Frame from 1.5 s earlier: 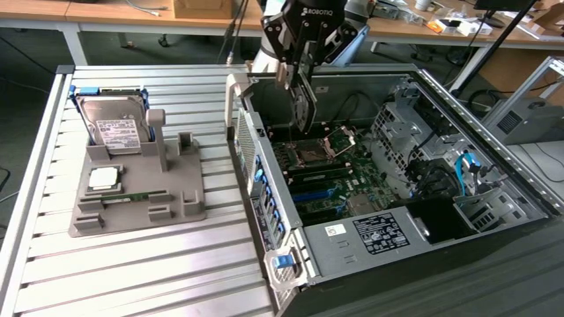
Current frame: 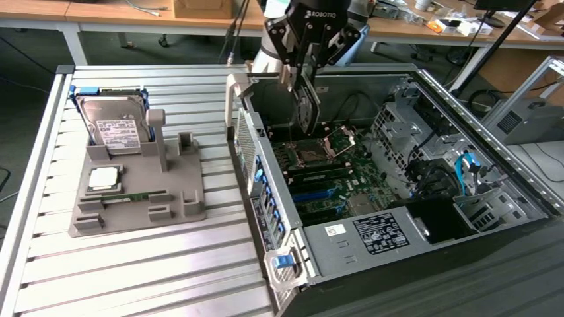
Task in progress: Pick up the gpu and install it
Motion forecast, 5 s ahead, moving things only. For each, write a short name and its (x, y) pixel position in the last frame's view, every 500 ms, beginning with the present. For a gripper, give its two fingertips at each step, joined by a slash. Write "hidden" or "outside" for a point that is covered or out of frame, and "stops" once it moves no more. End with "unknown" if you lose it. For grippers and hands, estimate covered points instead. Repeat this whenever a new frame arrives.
graphics card with black cooler: (302, 98) (303, 98) (304, 99) (305, 100) (306, 100) (307, 100) (308, 101) (309, 101) stops
gripper: (306, 85)/(296, 85) (307, 86)/(297, 86) (308, 87)/(298, 87) (309, 87)/(299, 87) (310, 88)/(300, 88) (311, 88)/(300, 88) (312, 89)/(301, 89) (312, 89)/(302, 90) stops

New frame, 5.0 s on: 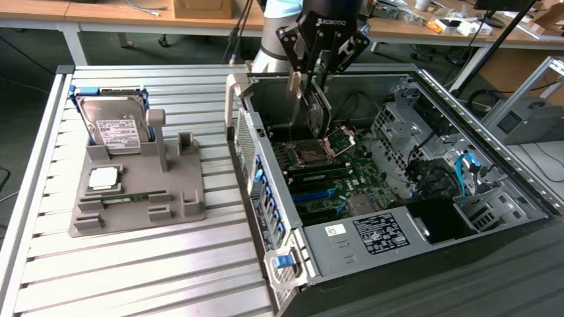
graphics card with black cooler: (313, 103) (314, 104) (315, 104) (316, 105) (317, 105) (318, 106) (319, 106) (320, 107) stops
gripper: (316, 92)/(306, 92) (317, 92)/(307, 92) (318, 93)/(308, 93) (319, 94)/(309, 94) (321, 95)/(311, 95) (322, 95)/(311, 96) (322, 96)/(312, 96) (323, 97)/(313, 97) stops

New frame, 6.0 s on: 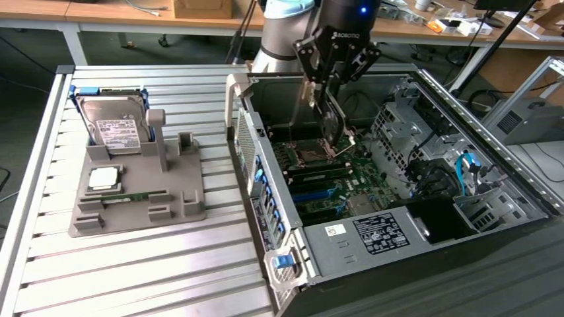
graphics card with black cooler: (326, 109) (327, 110) (328, 111) (329, 111) (330, 112) (331, 112) (336, 115) (342, 118) (347, 121) (350, 122) (352, 123)
gripper: (329, 100)/(319, 101) (330, 101)/(321, 101) (332, 102)/(322, 102) (333, 102)/(323, 102) (335, 102)/(325, 102) (335, 100)/(325, 100) (337, 101)/(327, 101) (345, 108)/(336, 108) (352, 113)/(342, 113) (355, 115)/(345, 116) (357, 117)/(348, 117)

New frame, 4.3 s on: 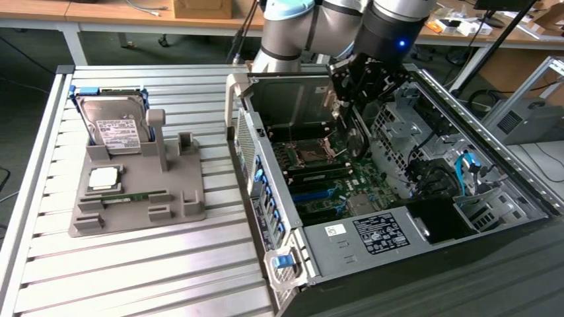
graphics card with black cooler: (350, 122) (351, 123) (354, 124) (356, 125) (358, 127) (361, 128) (364, 129) (366, 130) stops
gripper: (353, 114)/(344, 115) (356, 116)/(347, 117) (358, 118)/(349, 118) (360, 119)/(351, 119) (364, 120)/(355, 121) (366, 121)/(357, 122) (369, 122)/(360, 122) (371, 123)/(362, 123) stops

